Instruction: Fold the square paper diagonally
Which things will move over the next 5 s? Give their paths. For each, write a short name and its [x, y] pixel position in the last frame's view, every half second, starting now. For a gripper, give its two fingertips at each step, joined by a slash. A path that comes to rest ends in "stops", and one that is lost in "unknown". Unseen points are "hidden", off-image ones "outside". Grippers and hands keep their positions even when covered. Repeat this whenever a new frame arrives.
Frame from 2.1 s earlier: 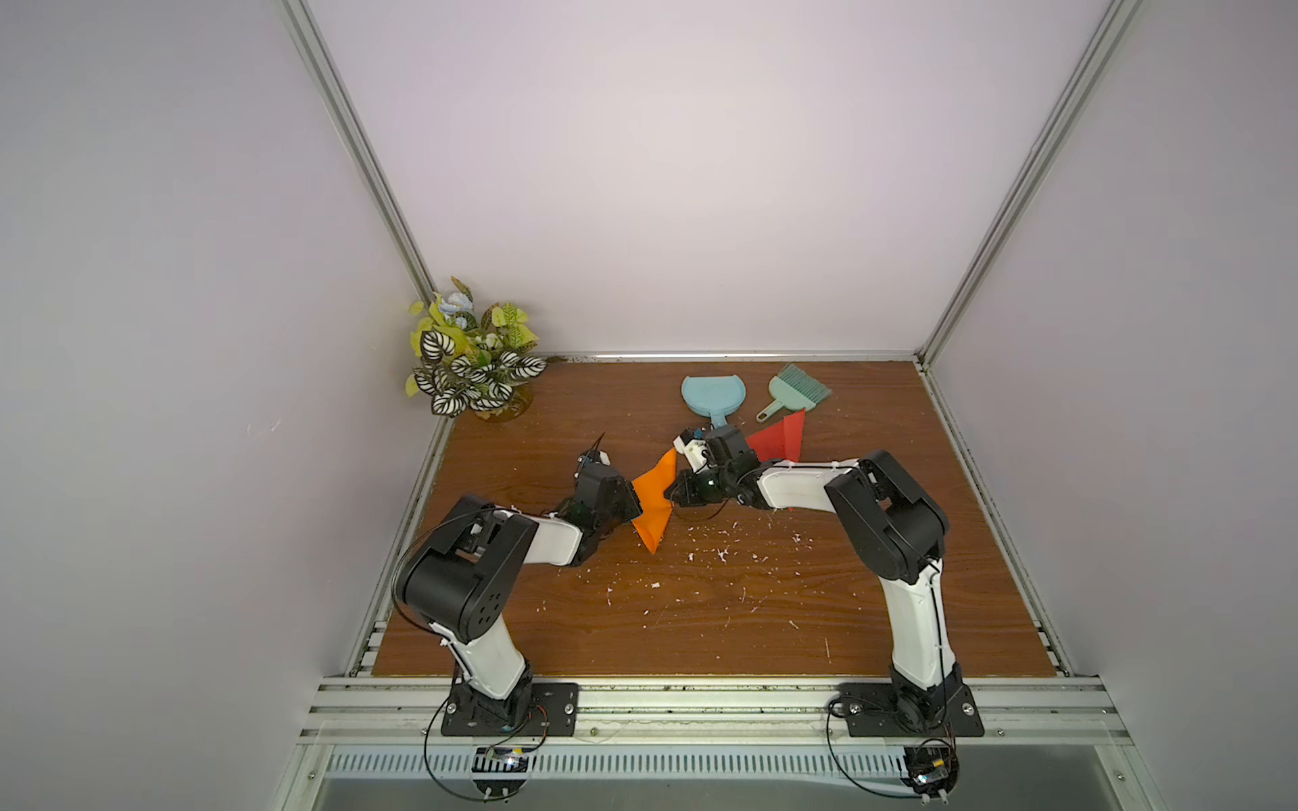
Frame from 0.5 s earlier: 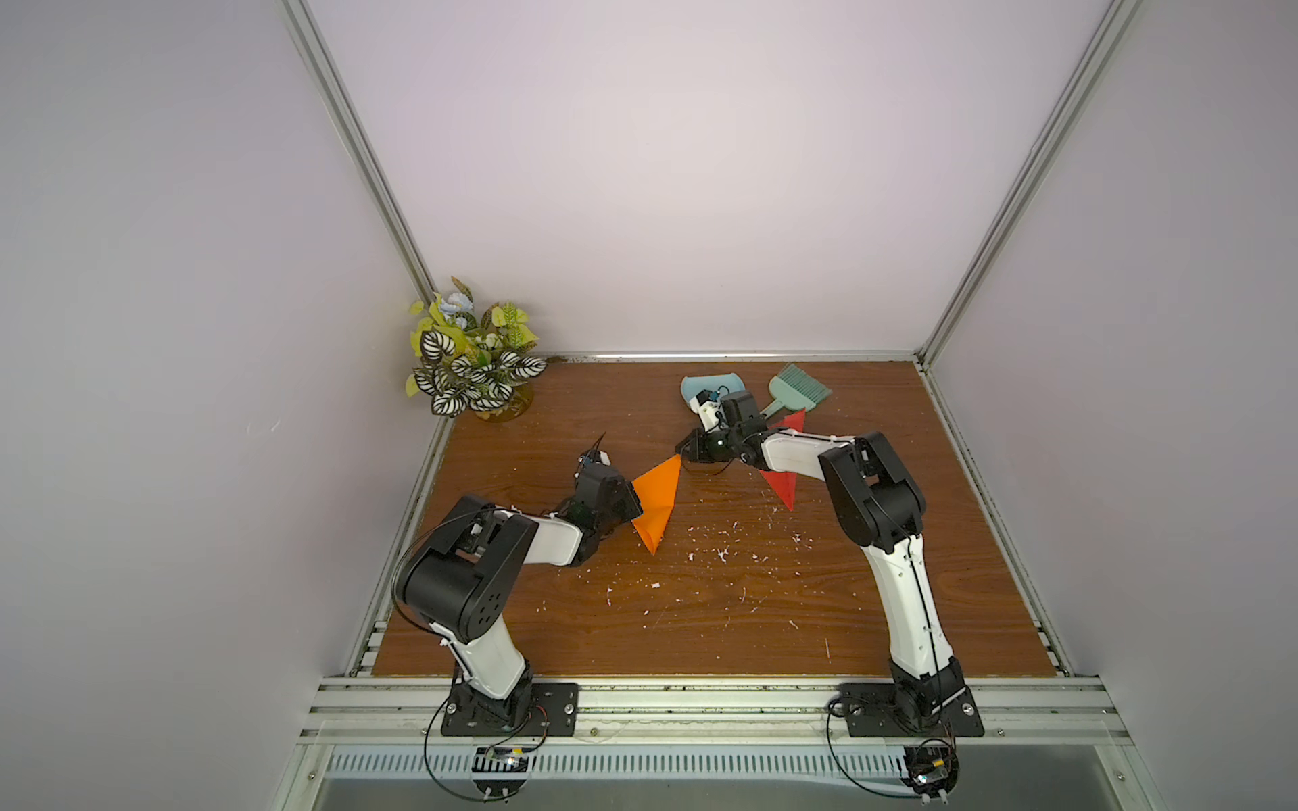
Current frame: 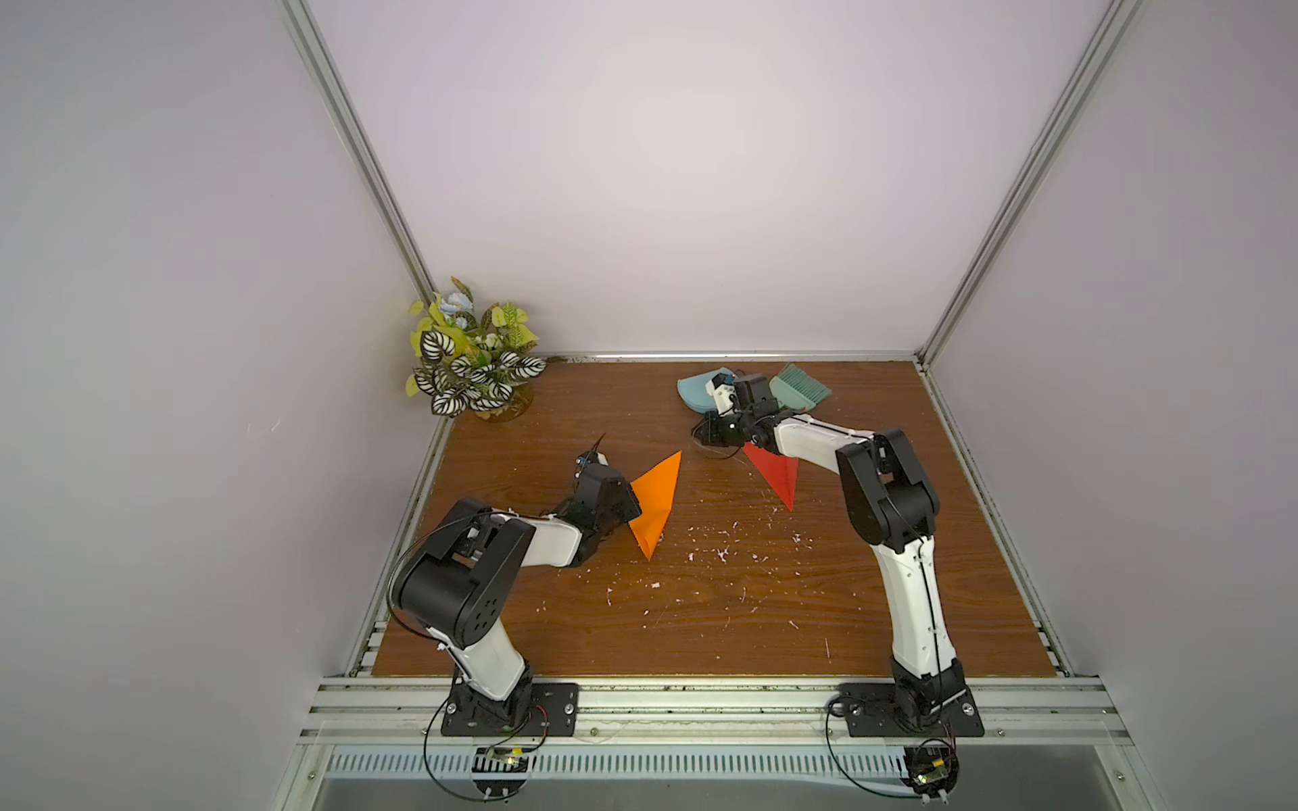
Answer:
orange paper: [649, 503] [654, 481] stops
robot's left gripper: [630, 495]/[630, 495] [635, 473]/[635, 473] stops
robot's right gripper: [692, 430]/[693, 430] [686, 458]/[687, 458] [668, 464]/[670, 464] [670, 475]/[671, 475] [667, 483]/[668, 483] [667, 497]/[668, 497] [663, 506]/[664, 506] [662, 511]/[663, 511] [660, 475]/[661, 475] [669, 490]/[670, 490] [671, 491]/[672, 491]

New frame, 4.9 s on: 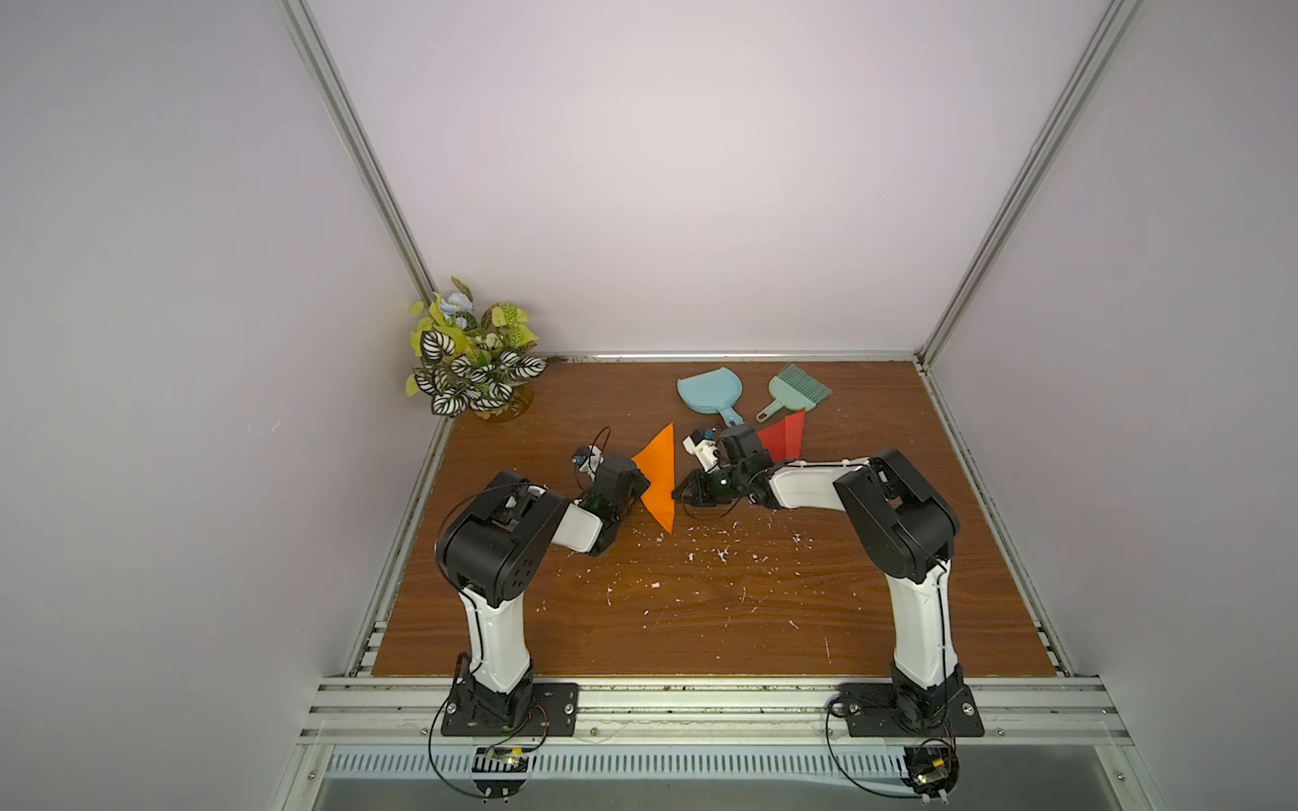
robot's right gripper: [672, 494]/[673, 494] [668, 497]/[670, 497] [673, 504]/[675, 504] [678, 516]/[679, 516] [678, 527]/[679, 527] [674, 509]/[675, 509] [678, 508]/[679, 508] [681, 524]/[682, 524] [679, 502]/[679, 502] [678, 513]/[679, 513] [680, 529]/[681, 529]

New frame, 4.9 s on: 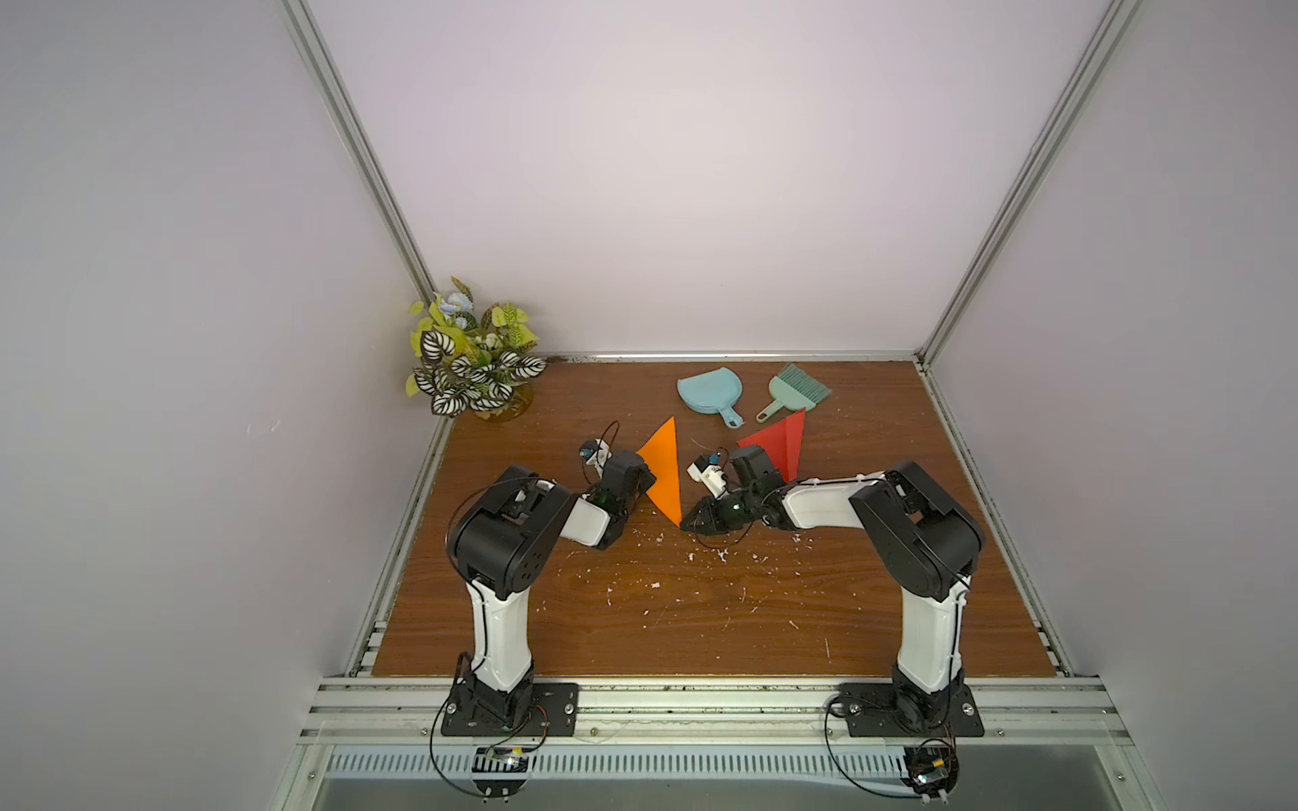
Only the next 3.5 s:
robot's left gripper: [638, 465]/[638, 465] [635, 466]/[643, 459] [615, 436]/[640, 424] [530, 421]/[565, 404] [477, 482]/[520, 464] [494, 485]/[539, 476] [491, 473]/[541, 463] [491, 474]/[541, 463]
robot's right gripper: [681, 527]/[682, 526] [688, 515]/[689, 515] [749, 443]/[755, 442] [843, 430]/[888, 436] [862, 490]/[914, 499] [848, 478]/[899, 481] stops

